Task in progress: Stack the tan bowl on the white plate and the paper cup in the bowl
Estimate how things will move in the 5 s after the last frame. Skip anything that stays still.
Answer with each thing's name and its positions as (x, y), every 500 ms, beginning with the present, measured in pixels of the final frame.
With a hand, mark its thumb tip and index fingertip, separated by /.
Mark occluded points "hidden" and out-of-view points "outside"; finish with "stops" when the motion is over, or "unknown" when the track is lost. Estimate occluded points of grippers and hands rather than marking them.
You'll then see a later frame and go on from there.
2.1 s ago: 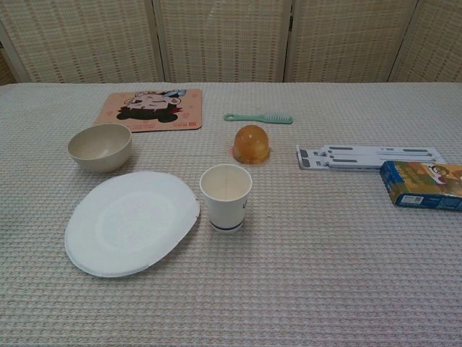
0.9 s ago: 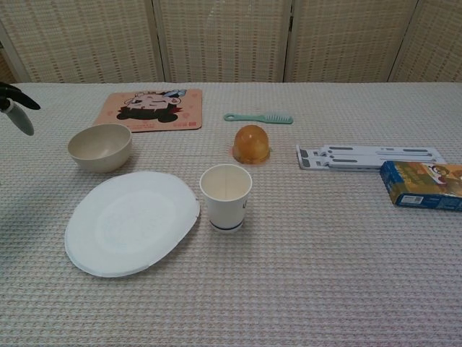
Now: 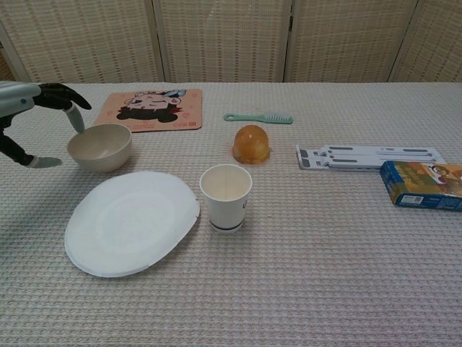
tan bowl: (100, 147) (100, 147) (100, 147) (100, 147) (100, 147) (98, 147) (91, 134) (81, 120) (89, 123) (97, 142) (99, 168)
five-fingered robot hand: (61, 162)/(82, 132) (77, 159)/(91, 137) (87, 165)/(97, 145) (90, 167)/(94, 151) (90, 168)/(90, 157) (85, 166)/(83, 155) (82, 158)/(78, 149) (73, 149)/(68, 139) (81, 158)/(73, 148) (87, 180)/(80, 171) (86, 208)/(79, 200)

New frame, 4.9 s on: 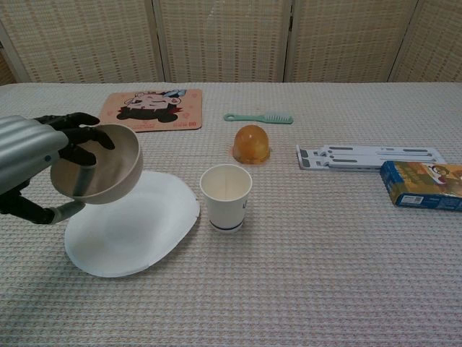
tan bowl: (97, 164) (106, 186) (123, 197) (128, 200) (131, 201) stops
five-fingered robot hand: (84, 204)/(77, 196) (93, 225)/(87, 218) (110, 233)/(103, 226) (115, 234)/(110, 227) (115, 232)/(114, 223) (102, 226)/(108, 212) (71, 208)/(91, 175) (115, 189)/(148, 141) (162, 200)/(200, 148) (187, 205)/(225, 157) (189, 208)/(228, 162)

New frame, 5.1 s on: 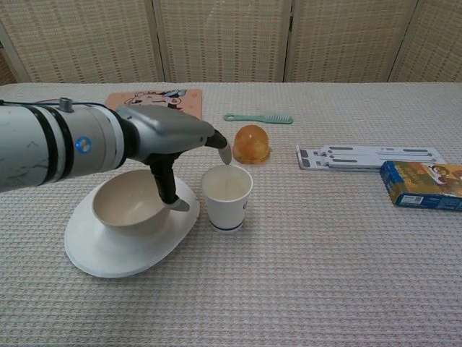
white paper cup: (227, 197) (227, 200) (226, 200) (225, 197) (212, 173) (186, 142) (135, 140) (129, 160) (122, 173) (122, 187) (130, 194)
five-fingered robot hand: (189, 208)/(228, 163) (202, 215)/(241, 171) (206, 218)/(242, 175) (211, 213)/(238, 173) (199, 190)/(225, 146) (173, 160)/(200, 114) (119, 155)/(147, 107) (115, 175)/(140, 129) (108, 186)/(133, 143) (109, 201)/(132, 160) (119, 209)/(147, 165)

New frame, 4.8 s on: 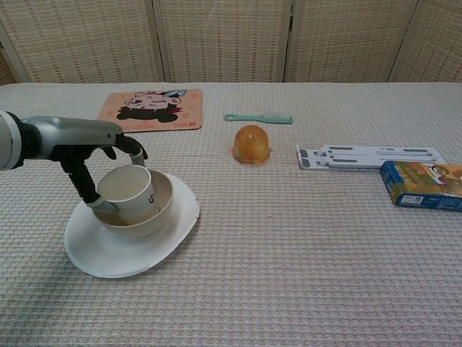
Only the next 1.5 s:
five-fingered robot hand: (118, 210)/(139, 171) (121, 207)/(157, 157) (69, 156)/(109, 87) outside

